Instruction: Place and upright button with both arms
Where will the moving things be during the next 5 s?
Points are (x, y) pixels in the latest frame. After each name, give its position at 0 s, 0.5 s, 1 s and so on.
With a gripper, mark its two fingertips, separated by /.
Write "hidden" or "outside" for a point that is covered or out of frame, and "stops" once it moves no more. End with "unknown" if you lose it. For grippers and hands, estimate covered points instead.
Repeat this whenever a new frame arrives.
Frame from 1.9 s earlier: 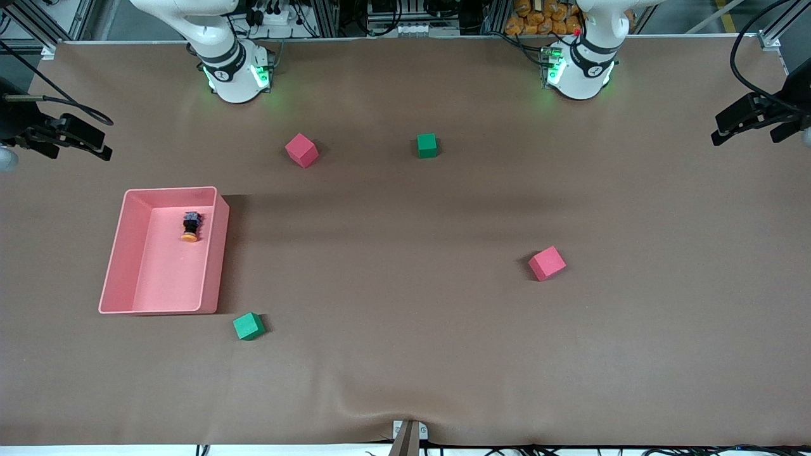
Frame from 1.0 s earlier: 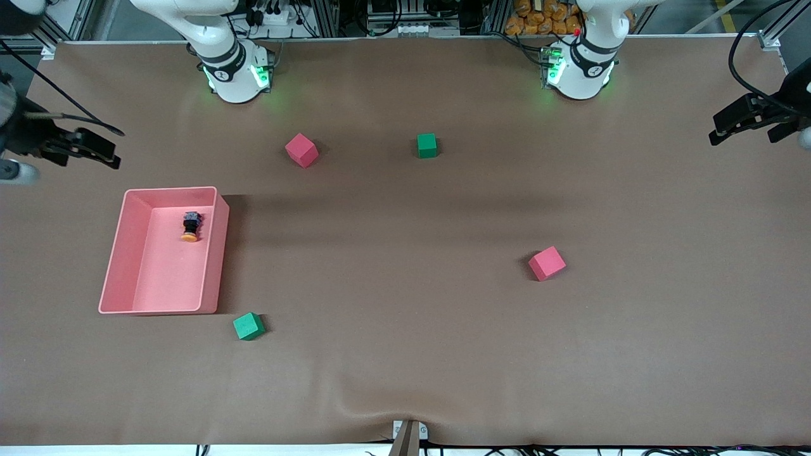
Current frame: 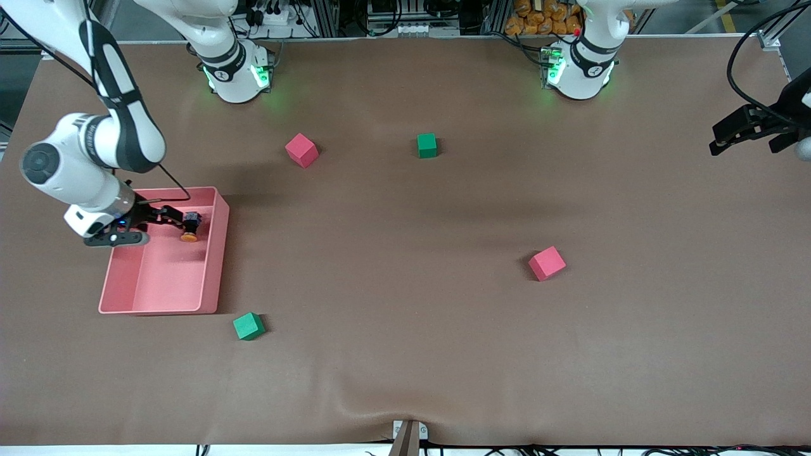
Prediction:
black button with orange cap: (191, 227) (191, 227) (191, 227) (187, 228) (184, 229) (163, 232) hidden hidden hidden hidden (412, 246)
robot's left gripper: (714, 152)/(769, 148) (714, 152)/(769, 148) (716, 151)/(772, 148) (717, 151)/(773, 148) (713, 150)/(770, 148) (715, 151)/(771, 148) (710, 161)/(765, 158) (676, 172)/(729, 172) (619, 198)/(665, 200) (593, 212)/(632, 213) (555, 224)/(593, 221)
robot's right gripper: (144, 228)/(178, 225) (164, 225)/(195, 223) (168, 229)/(199, 226) (176, 230)/(195, 229) (178, 231)/(191, 230) (156, 236)/(171, 234) (191, 242)/(207, 237) (306, 233)/(322, 228) (382, 245)/(397, 243) (399, 250)/(420, 247) (361, 266)/(399, 267)

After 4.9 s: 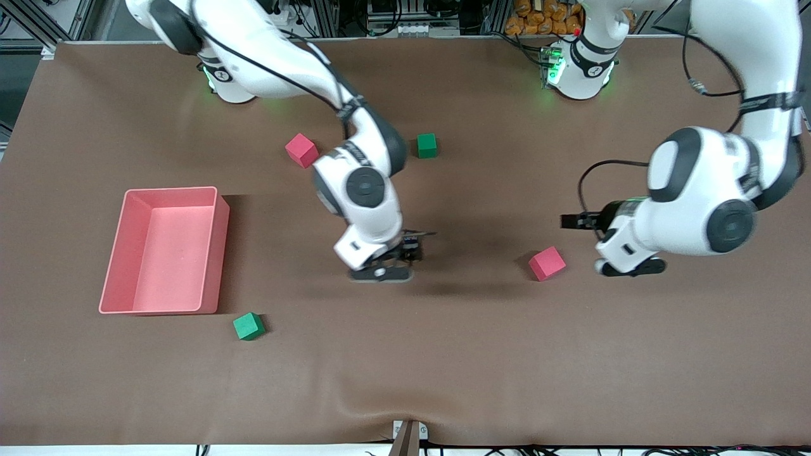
black button with orange cap: (412, 246) (412, 246) (412, 246) (412, 246) hidden hidden hidden hidden hidden (384, 240) (378, 238)
robot's left gripper: (566, 221)/(604, 218) (489, 244)/(526, 239) (429, 251)/(461, 243) (408, 249)/(435, 242) (398, 243)/(422, 239) (401, 245)/(421, 241) (403, 244)/(419, 242) (405, 250)/(419, 247) (397, 251)/(412, 247) (372, 239)/(388, 235) (367, 239)/(382, 236)
robot's right gripper: (375, 262)/(411, 262) (264, 274)/(307, 270) (130, 227)/(176, 219) (60, 173)/(112, 166) (26, 147)/(81, 141) (22, 147)/(72, 144) (28, 144)/(77, 145) (27, 150)/(79, 151) stops

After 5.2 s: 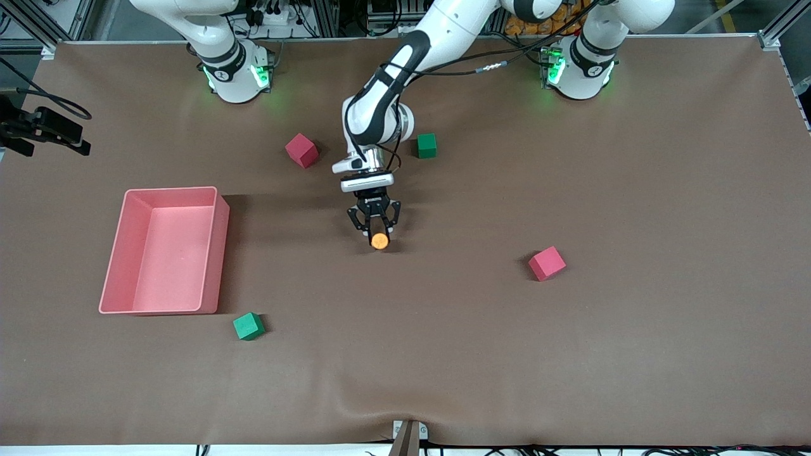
robot's left gripper: (372, 245)/(387, 243) (379, 251)/(394, 249) (366, 238)/(392, 235) (341, 196)/(372, 188) (332, 169)/(368, 157) (406, 202)/(445, 180) (543, 215)/(586, 189) (661, 201)/(712, 182) (686, 176)/(739, 166) (723, 157)/(777, 154) (669, 154)/(723, 157)

